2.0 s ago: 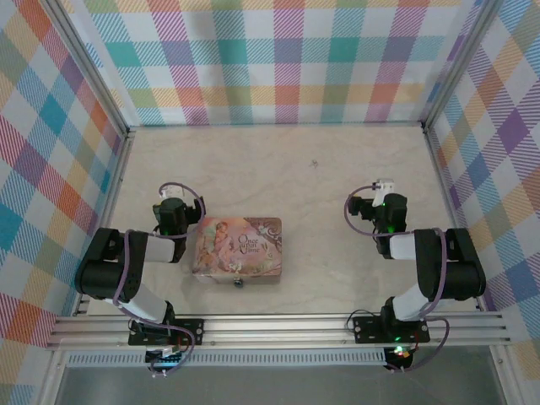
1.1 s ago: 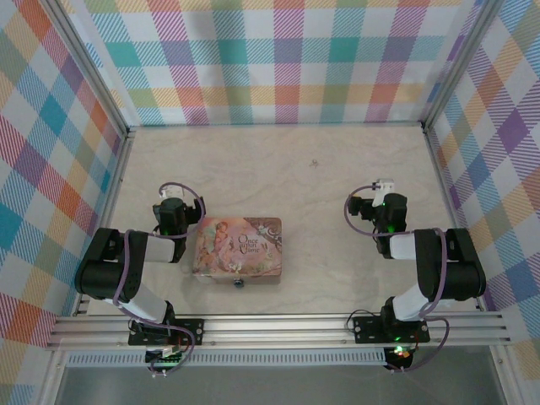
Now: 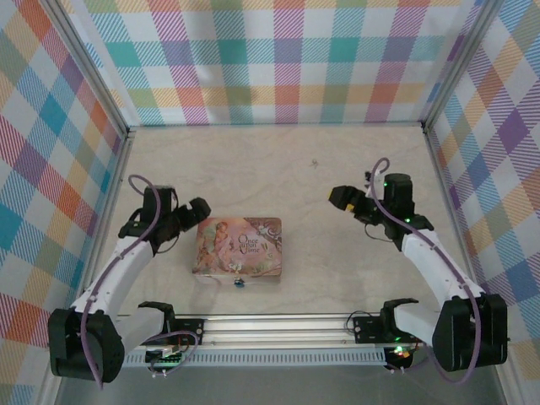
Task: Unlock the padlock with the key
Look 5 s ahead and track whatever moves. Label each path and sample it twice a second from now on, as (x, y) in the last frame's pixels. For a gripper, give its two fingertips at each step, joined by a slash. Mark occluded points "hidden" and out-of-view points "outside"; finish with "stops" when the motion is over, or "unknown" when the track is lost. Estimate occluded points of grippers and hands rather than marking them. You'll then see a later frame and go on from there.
pink illustrated tin box: (238, 250) (241, 250) (260, 243) (272, 217) (273, 206) stops
small metal padlock: (239, 282) (240, 282) (260, 276) (273, 246) (273, 234) (275, 234) (273, 236) stops
robot's left gripper: (182, 224)/(205, 209) (201, 248)/(221, 234) (222, 241)/(242, 231) (235, 216)/(255, 207) (236, 205)/(258, 197) (235, 205)/(259, 196) (232, 204)/(256, 194) (227, 200)/(251, 190) (236, 216)/(261, 210) stops
robot's right gripper: (329, 195)/(344, 204) (289, 236)/(301, 242) (291, 237)/(301, 241) (297, 206)/(308, 211) (298, 195)/(310, 200) (297, 195)/(310, 201) (295, 196)/(309, 202) (307, 186)/(321, 192) (312, 156)/(327, 160) (309, 154)/(322, 156) (313, 160)/(322, 161)

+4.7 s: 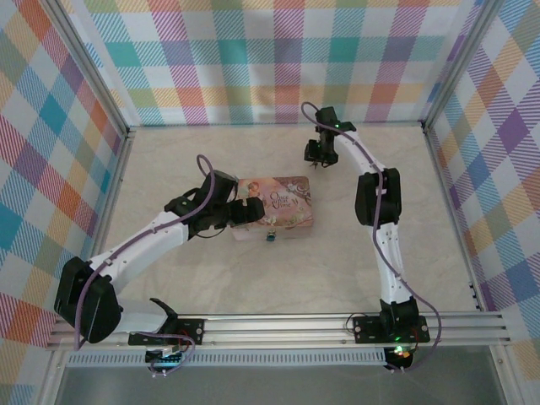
small silver keys on ring: (314, 163) (315, 165) (316, 167) (316, 170) (323, 158) (317, 165) (308, 176) (303, 178) stops
robot's left gripper: (234, 217)/(259, 211) (236, 219)/(261, 213) (235, 219)/(260, 213) (234, 219)/(260, 212) (240, 206)/(263, 200) (255, 181)/(280, 178) (280, 171)/(292, 174) (295, 181)/(301, 187) (299, 181)/(305, 188) (303, 183)/(305, 187) (300, 185)/(302, 188)
robot's right gripper: (310, 158)/(322, 160) (313, 159)/(321, 160) (315, 160)/(316, 161) (318, 166)/(319, 166) (328, 146)/(329, 146) (322, 167)/(323, 167) (311, 177)/(311, 177) (307, 176)/(307, 176) stops

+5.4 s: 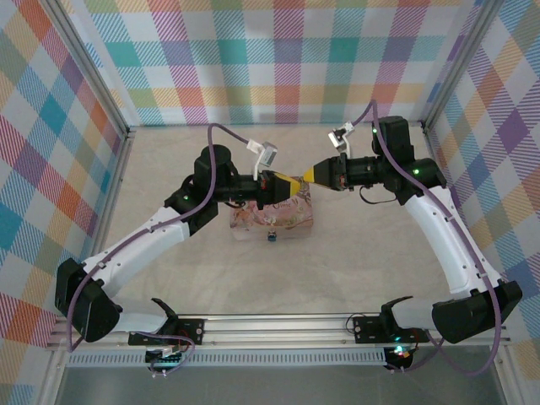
small silver keys on ring: (300, 179) (301, 181) (301, 181) (301, 181) (301, 182) (300, 183) (300, 185) (300, 186) (301, 190) stops
robot's right gripper: (305, 178)/(305, 178) (305, 181)/(305, 181) (305, 180)/(305, 180) (305, 180)/(305, 180) (305, 180)/(305, 180) (305, 180)/(305, 180) (303, 182)/(307, 185) (302, 181)/(303, 182) (300, 186)/(301, 186) stops

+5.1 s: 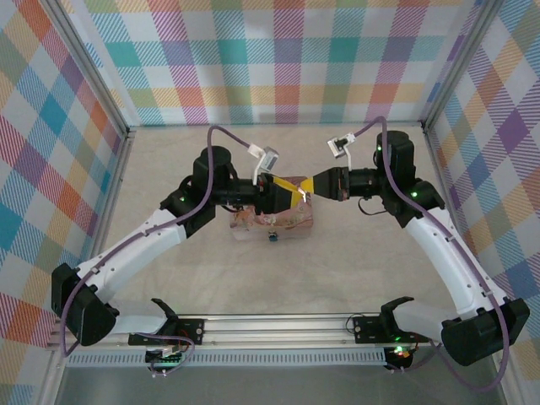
small silver keys on ring: (302, 193) (302, 190) (302, 198) (301, 207) (300, 215) (295, 223) (294, 225) (295, 224) (297, 222) (299, 209) (296, 187)
robot's left gripper: (297, 191)/(301, 197) (298, 192)/(299, 193) (297, 197)/(297, 197) (288, 222)/(289, 222) (289, 228)/(289, 228) (292, 228)/(293, 228) (293, 228)/(293, 228) (293, 228)/(293, 228) (275, 205)/(283, 207) (259, 193)/(274, 192) (279, 176)/(287, 174)
robot's right gripper: (302, 186)/(302, 186) (302, 182)/(303, 182) (305, 184)/(311, 184) (312, 193)/(325, 196) (303, 212)/(306, 212) (298, 222)/(299, 220) (297, 222)/(298, 221) (298, 224)/(298, 224) (302, 221)/(303, 221) (305, 210)/(305, 209) (297, 186)/(298, 185)

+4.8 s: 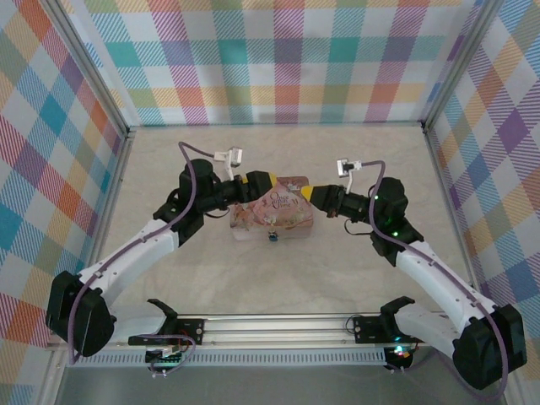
small silver keys on ring: (299, 192) (294, 181) (294, 181) (293, 186) (293, 191) (293, 191) (296, 192) (312, 197) (322, 200) (325, 207) hidden
robot's left gripper: (265, 183)/(276, 179) (289, 176)/(293, 175) (292, 176)/(292, 176) (293, 183)/(293, 183) (294, 190)/(294, 190) (293, 190)/(293, 190) (289, 188)/(295, 189) (238, 196)/(257, 190) (225, 209)/(245, 200) (240, 191)/(259, 183) (230, 198)/(251, 190)
robot's right gripper: (303, 190)/(303, 190) (298, 181)/(298, 181) (298, 178)/(298, 178) (299, 189)/(303, 188) (297, 192)/(299, 191) (296, 193)/(296, 192) (297, 195)/(297, 195) (317, 191)/(317, 191) (327, 196)/(328, 196) (328, 205)/(328, 205) (331, 201)/(332, 202)

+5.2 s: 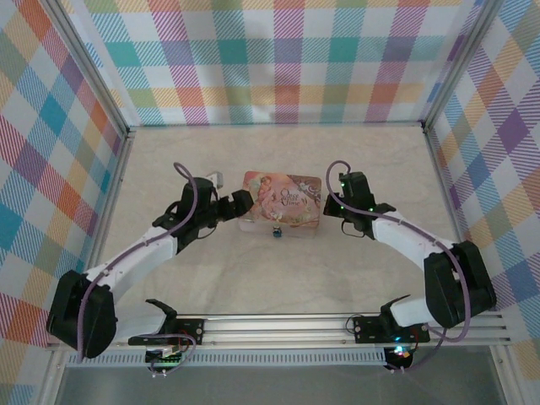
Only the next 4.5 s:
pink illustrated tin box: (280, 203) (280, 203) (280, 203) (279, 200) (279, 199) (279, 196) (278, 195) (277, 193) stops
small metal padlock: (277, 232) (277, 231) (278, 232) (279, 228) (281, 224) (277, 221) (275, 219) (276, 218) (278, 216) (281, 216)
robot's left gripper: (230, 207)/(251, 199) (253, 235)/(276, 234) (265, 235)/(290, 241) (280, 232)/(300, 240) (283, 228)/(297, 232) (273, 225)/(290, 228) (267, 223)/(285, 226) (272, 220)/(291, 223) (278, 220)/(295, 224) (281, 221)/(297, 225)

